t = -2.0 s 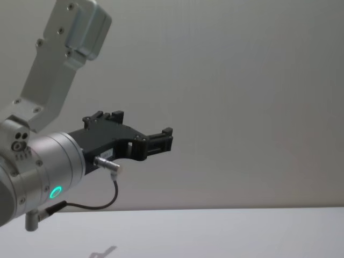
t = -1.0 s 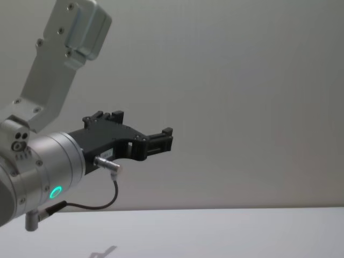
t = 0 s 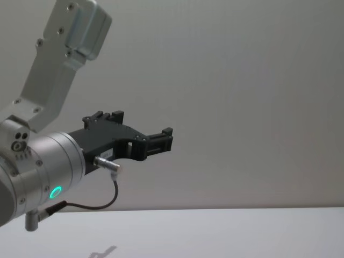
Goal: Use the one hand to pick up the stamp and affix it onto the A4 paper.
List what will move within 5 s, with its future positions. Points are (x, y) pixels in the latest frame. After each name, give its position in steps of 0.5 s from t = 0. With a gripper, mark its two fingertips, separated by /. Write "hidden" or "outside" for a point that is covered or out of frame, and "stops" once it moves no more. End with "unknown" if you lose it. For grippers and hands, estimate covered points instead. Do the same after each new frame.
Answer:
brown wooden stamp: hidden hidden hidden hidden (322, 213) (277, 222) (226, 248) (207, 257) hidden hidden hidden
right gripper: outside outside outside outside (313, 204)/(326, 198) (268, 213)/(281, 206) (216, 245)/(229, 236) (199, 257)/(212, 252) outside outside outside

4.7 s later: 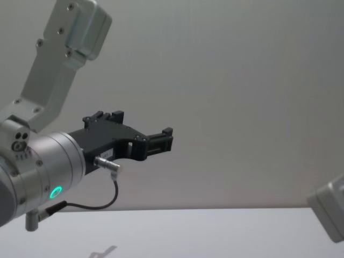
brown wooden stamp: hidden hidden hidden hidden (211, 257) (208, 221) (254, 199) (318, 214) (341, 235) hidden hidden
right gripper: outside outside outside outside (205, 257)/(218, 256) (198, 212)/(212, 203) (246, 190)/(259, 182) (310, 206)/(323, 198) outside outside outside

